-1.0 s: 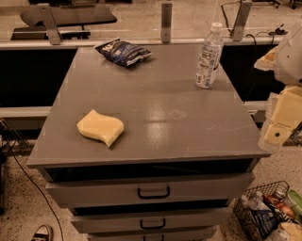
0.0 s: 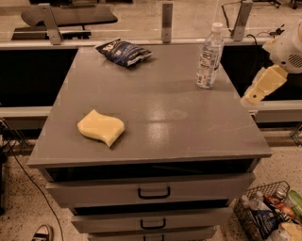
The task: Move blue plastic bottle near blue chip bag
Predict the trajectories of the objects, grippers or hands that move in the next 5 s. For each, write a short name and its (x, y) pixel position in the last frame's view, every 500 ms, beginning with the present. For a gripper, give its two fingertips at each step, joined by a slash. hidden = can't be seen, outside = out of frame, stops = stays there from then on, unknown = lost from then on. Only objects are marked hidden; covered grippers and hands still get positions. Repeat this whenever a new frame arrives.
clear plastic bottle with white cap: (209, 57) (209, 57) (209, 57) (209, 57) (210, 56) (210, 52) (211, 46) (204, 47) (196, 48) (180, 47) (164, 46)
robot gripper with yellow fingers: (245, 102)/(264, 47) (229, 90)/(255, 43) (214, 82)/(243, 40) (205, 76)/(232, 42) (202, 68)/(221, 48) (203, 61)/(215, 50) (203, 56)/(216, 46) (196, 57)/(208, 46) (189, 57)/(201, 46) (173, 57)/(185, 45) (157, 56)/(169, 44)

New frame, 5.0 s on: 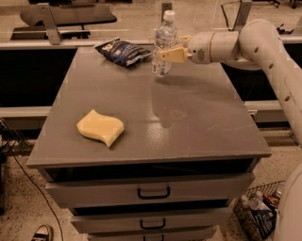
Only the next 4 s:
clear plastic bottle with white cap: (164, 46) (156, 46) (148, 46) (142, 45) (143, 43) stops
robot gripper with yellow fingers: (157, 56)/(169, 44) (149, 55)/(161, 43) (141, 55)/(152, 43) (136, 54)/(147, 42) (136, 52)/(148, 41) (136, 52)/(148, 41) (136, 55)/(149, 41) (147, 61)/(168, 37) (166, 59)/(189, 30)

